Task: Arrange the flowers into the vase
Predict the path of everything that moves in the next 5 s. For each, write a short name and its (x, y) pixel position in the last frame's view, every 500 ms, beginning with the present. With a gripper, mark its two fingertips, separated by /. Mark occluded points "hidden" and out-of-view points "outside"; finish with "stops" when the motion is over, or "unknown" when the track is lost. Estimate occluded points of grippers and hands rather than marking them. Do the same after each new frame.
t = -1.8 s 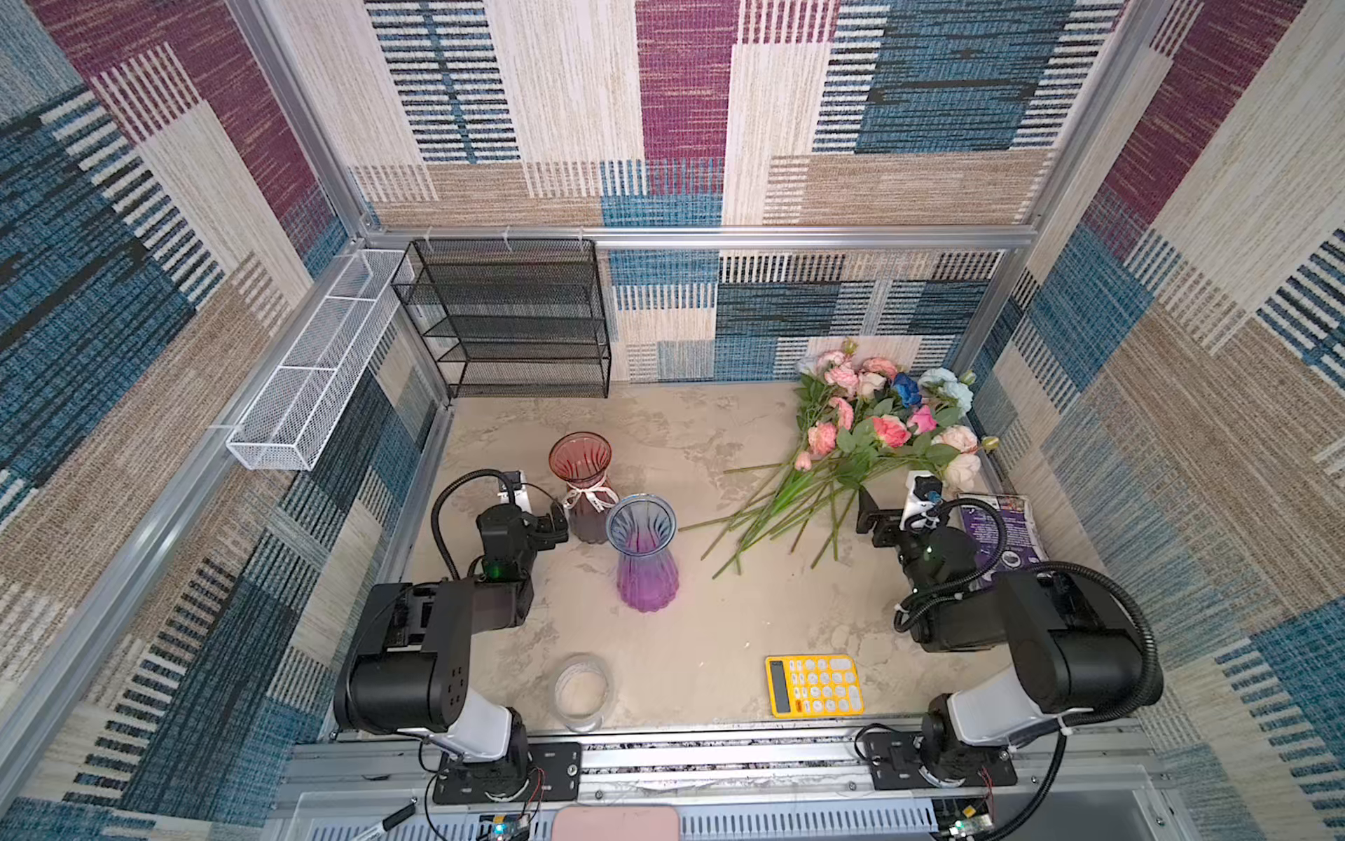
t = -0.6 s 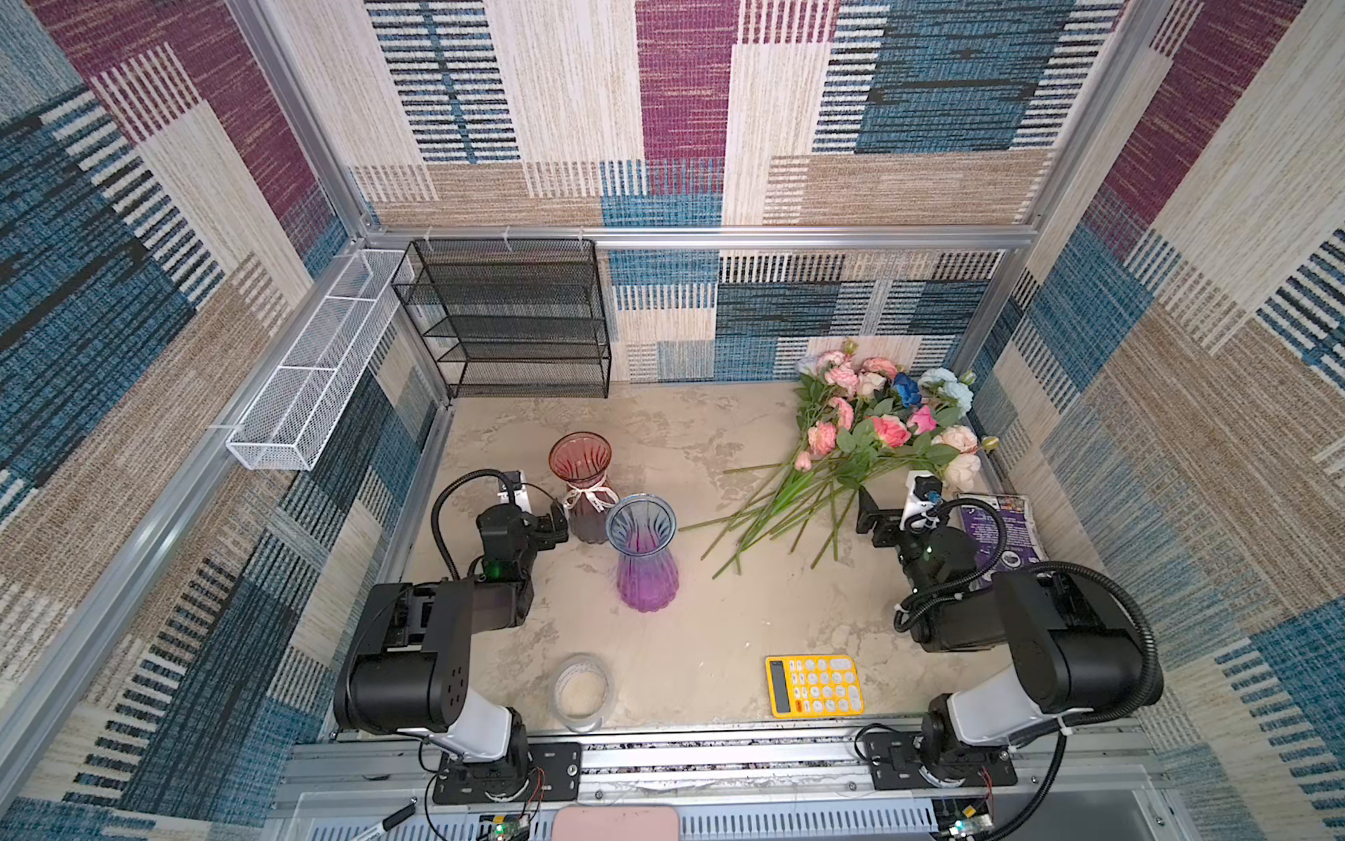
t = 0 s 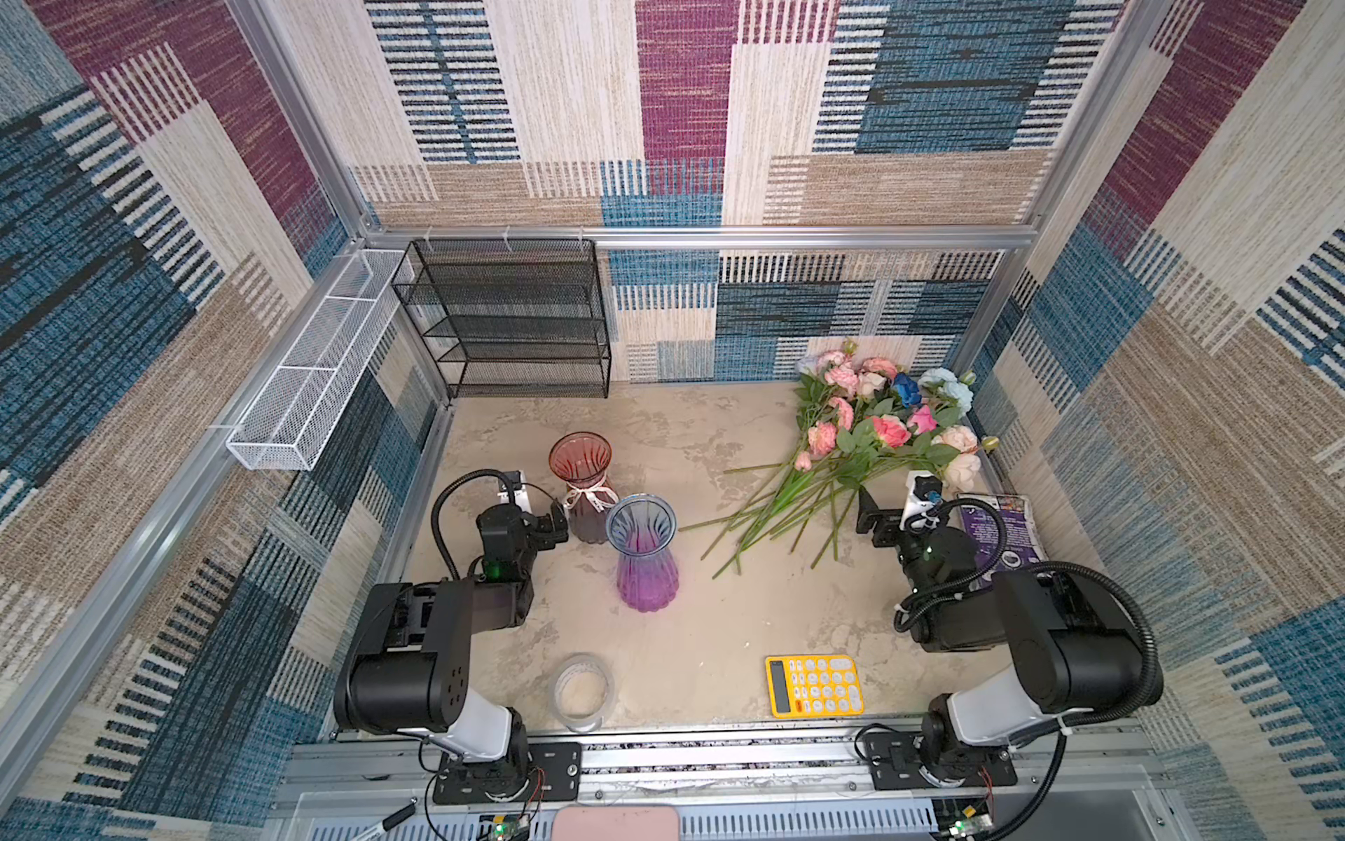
red glass vase with ribbon: (584, 484) (584, 484) (584, 484) (584, 484) (584, 484) (584, 479) (581, 461) (572, 432) stops
blue and purple glass vase: (643, 553) (643, 553) (643, 553) (643, 553) (643, 553) (643, 553) (643, 553) (643, 553) (643, 553) (656, 552) (670, 551)
robot's left gripper: (504, 507)/(556, 502) (504, 507)/(555, 502) (467, 489)/(524, 474) (458, 527)/(487, 484) (541, 554)/(557, 528) (595, 563)/(612, 542) (604, 520)/(616, 502) (588, 475)/(598, 458) (587, 531)/(600, 512) (585, 590)/(603, 572) (628, 587)/(646, 572)
robot's right gripper: (863, 488)/(916, 487) (863, 488)/(916, 487) (873, 465)/(926, 469) (895, 457)/(935, 490) (876, 464)/(912, 494) stops

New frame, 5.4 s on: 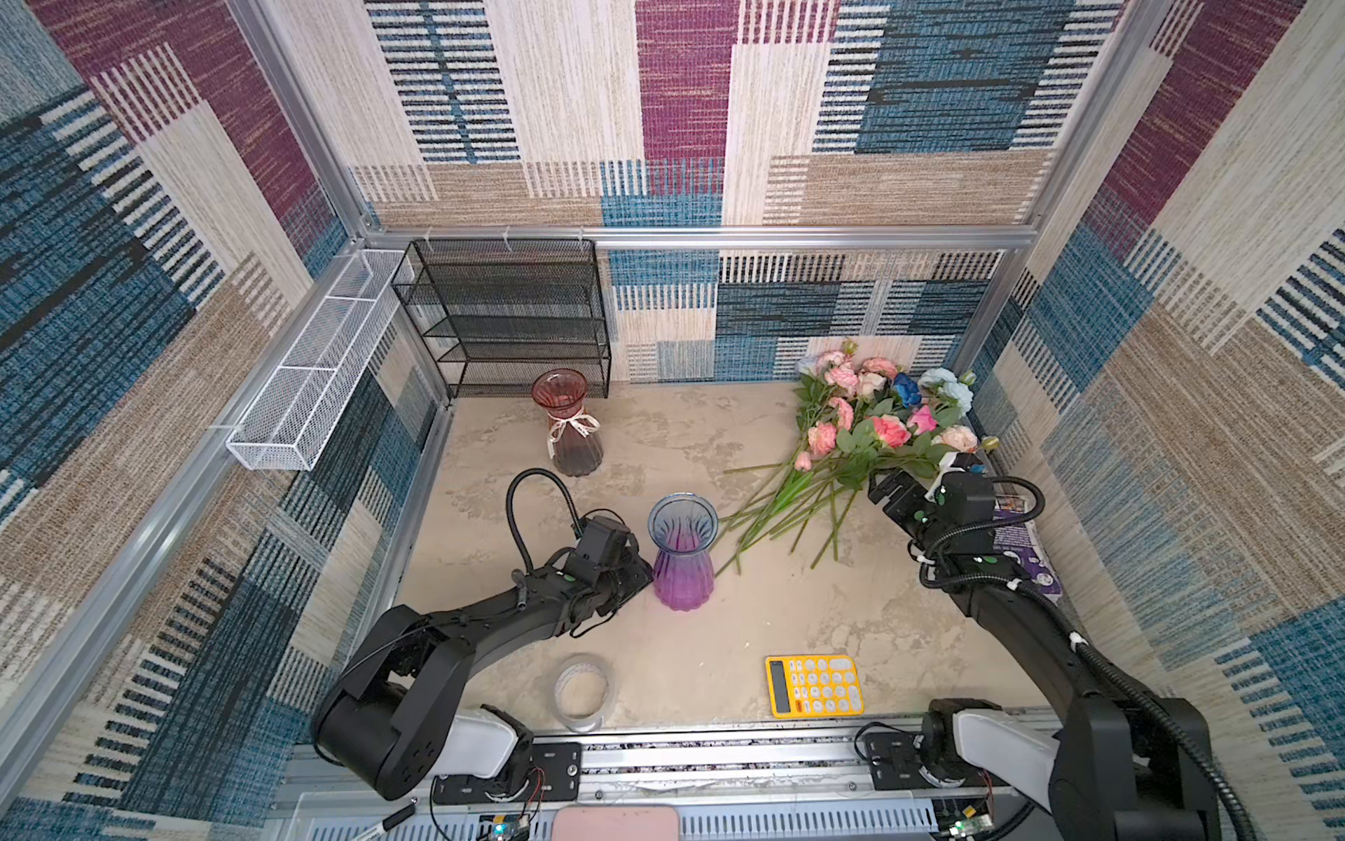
light pink peony stem: (815, 416) (815, 416) (815, 416) (815, 416) (798, 395) (789, 413) (782, 439) (782, 439) (800, 428) (795, 354) (744, 299)
robot's left gripper: (631, 582)/(650, 567) (584, 546)/(612, 524) (572, 560)/(601, 541) (559, 567)/(589, 548) (560, 568)/(589, 549) (564, 573)/(594, 554) (568, 582)/(597, 563) (568, 583)/(596, 564) (572, 580)/(601, 562) (603, 572)/(625, 557) (595, 529)/(622, 515)
robot's right gripper: (872, 472)/(907, 503) (799, 475)/(821, 486) (742, 472)/(757, 479) (748, 484)/(759, 489) (760, 464)/(762, 465) (774, 473)/(796, 483) (789, 454)/(806, 459) (797, 475)/(809, 477) (805, 467)/(808, 468) (806, 421)/(808, 422) (743, 330)/(745, 330)

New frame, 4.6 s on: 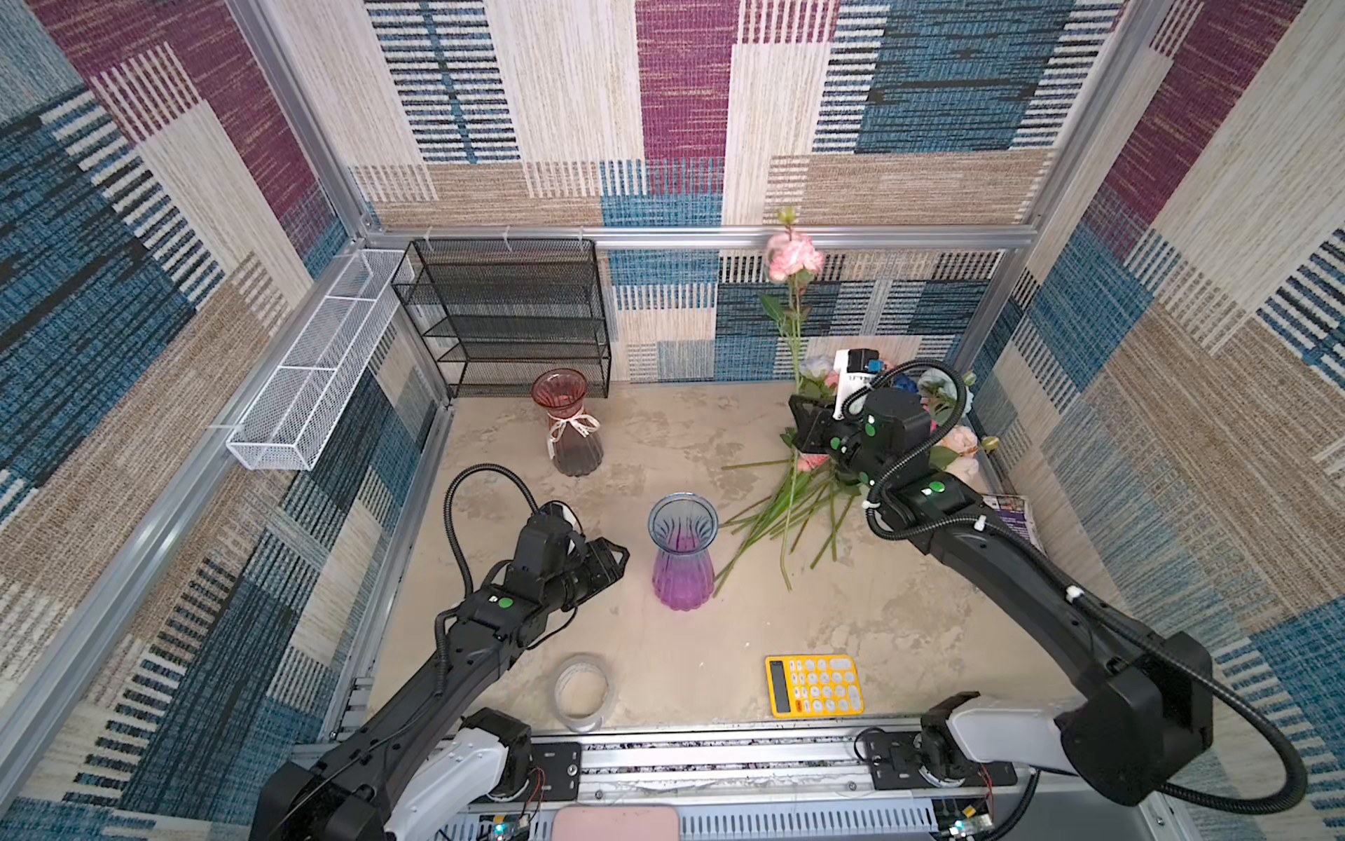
light pink peony stem: (792, 336) (731, 290) (670, 244) (688, 285) (706, 326) (717, 351) stops
peach peony stem: (799, 471) (799, 471) (799, 471) (799, 471) (799, 471) (799, 471) (799, 471) (799, 471) (797, 463) (808, 440) (860, 379)
robot's left gripper: (604, 568)/(627, 552) (593, 524)/(619, 511) (595, 499)/(625, 489) (644, 417)/(667, 416) (640, 428)/(661, 429) (604, 505)/(631, 502) (602, 542)/(628, 535) (601, 547)/(626, 540) (601, 548)/(626, 540) (602, 547)/(627, 538) (606, 514)/(630, 510)
robot's right gripper: (794, 398)/(796, 398) (717, 326)/(720, 326) (676, 390)/(678, 389) (675, 435)/(688, 425) (691, 466)/(717, 444) (757, 493)/(788, 483) (757, 495)/(775, 500) (759, 502)/(772, 510) (761, 503)/(768, 507) (777, 494)/(778, 495) (816, 441)/(818, 441)

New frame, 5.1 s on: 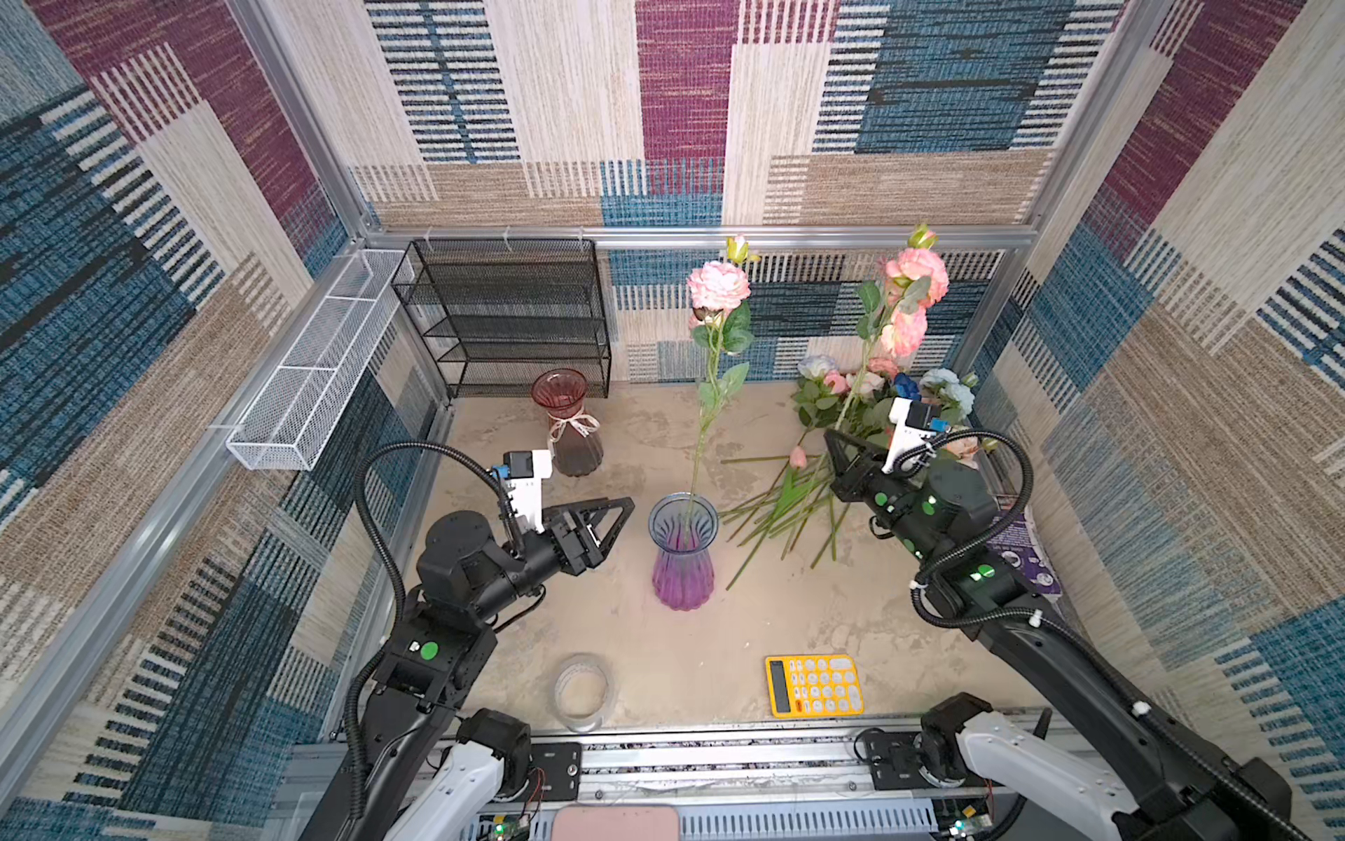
peach peony stem: (883, 357) (731, 341) (620, 378) (597, 356) (582, 313) (629, 375) (648, 404) (648, 412) stops
robot's left gripper: (609, 502)/(632, 503) (642, 472)/(654, 485) (655, 466)/(658, 476) (642, 442)/(642, 443) (631, 373)/(633, 374) (659, 442)/(660, 443) (632, 462)/(662, 463) (580, 491)/(618, 491) (577, 533)/(616, 528) stops
robot's right gripper: (827, 433)/(828, 433) (732, 478)/(733, 476) (651, 516)/(652, 514) (675, 521)/(688, 498) (737, 503)/(753, 481) (741, 505)/(760, 485) (742, 515)/(771, 494) (792, 497)/(820, 503) (785, 498)/(805, 509) (820, 498)/(836, 507) (836, 514)/(838, 515)

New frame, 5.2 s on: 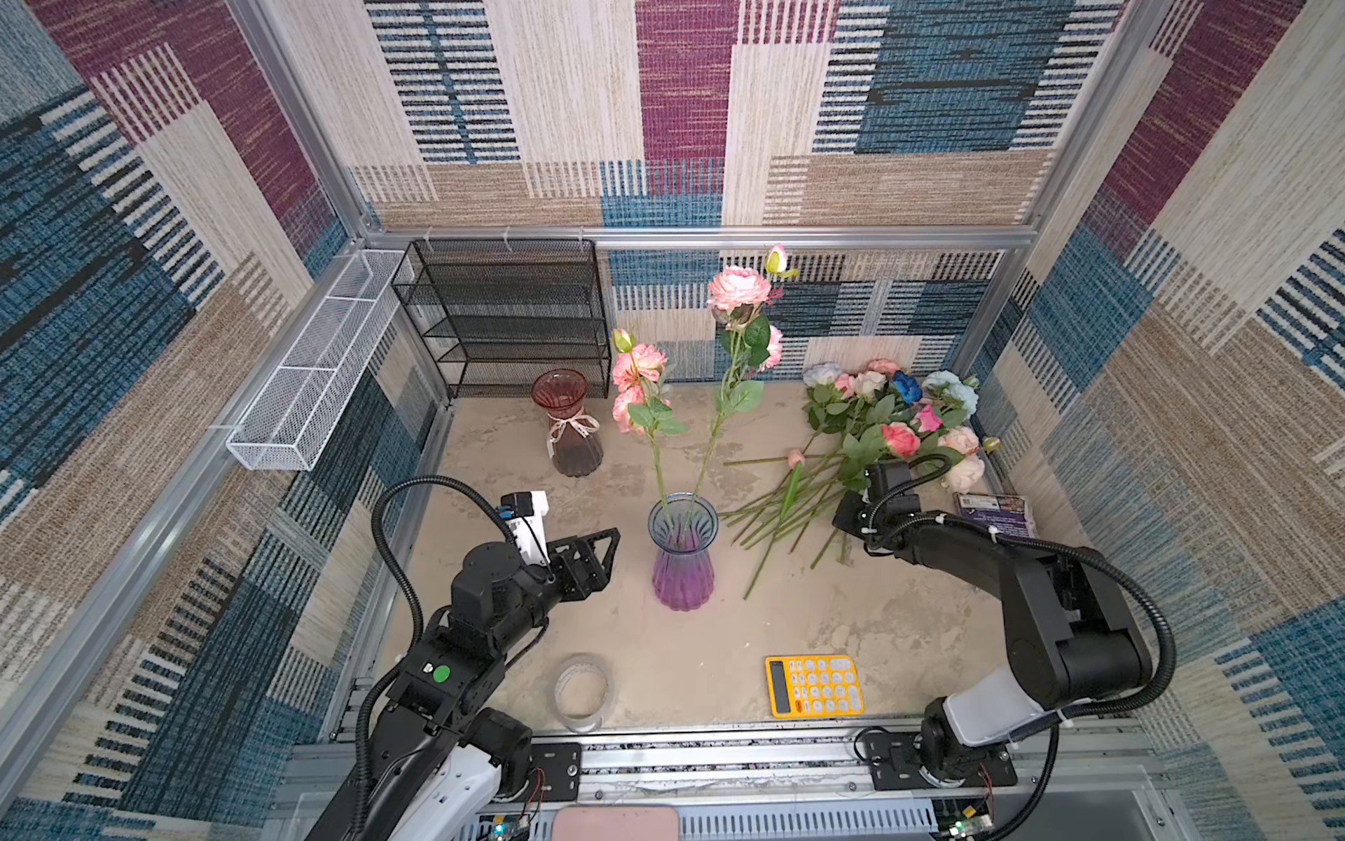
single pale pink rose: (822, 439) (822, 439) (822, 439) (822, 439) (830, 420) (845, 385) (898, 332) (856, 283) (717, 298) (697, 369) (702, 425)
robot's right gripper: (845, 513)/(847, 514) (835, 467)/(854, 478) (811, 448)/(822, 460) (809, 431)/(818, 440) (809, 439)/(810, 439) (838, 398)/(840, 399) (895, 355)/(897, 355) (827, 359)/(828, 358) (696, 327)/(698, 326) (685, 421)/(697, 410) (720, 490)/(739, 472)

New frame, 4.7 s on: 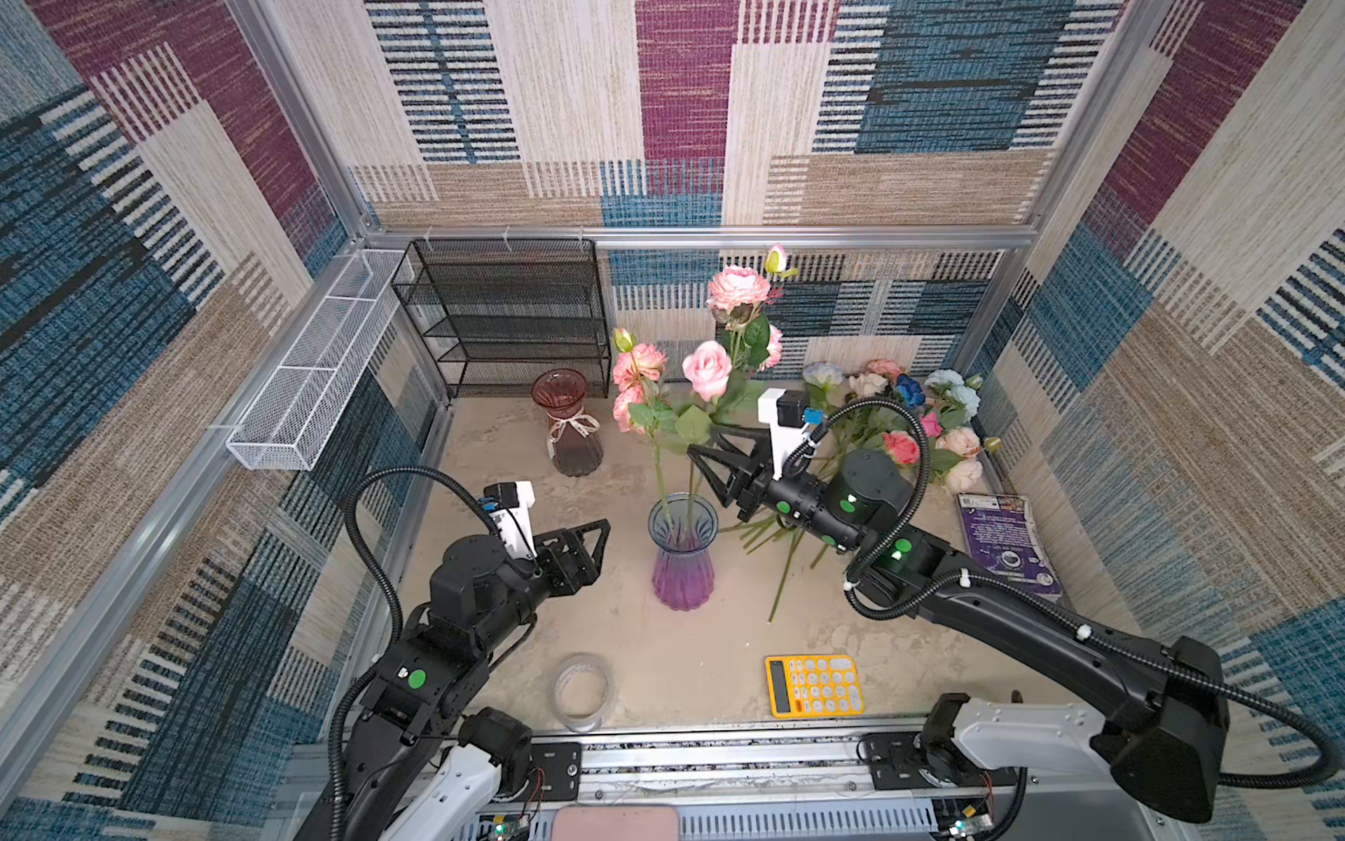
coral pink peony stem: (855, 416) (855, 416) (855, 416) (855, 416) (855, 416) (855, 416) (854, 418) (876, 379) (904, 328) (867, 370) (901, 228)
pink tulip: (794, 526) (794, 526) (794, 526) (794, 526) (794, 526) (796, 527) (798, 531) (789, 542) (778, 553) stops
dark blue rose: (874, 429) (874, 429) (874, 429) (874, 429) (874, 429) (874, 429) (871, 429) (894, 395) (924, 358) (932, 457) (933, 485)
robot's right gripper: (689, 449)/(708, 431) (738, 509)/(758, 497) (808, 465)/(825, 474) (842, 468)/(857, 476) (825, 447)/(835, 455) (831, 449)/(841, 458) (834, 466)/(837, 468) (852, 417)/(854, 418) (872, 382)/(874, 383) (847, 433)/(848, 434) (866, 375)/(867, 375)

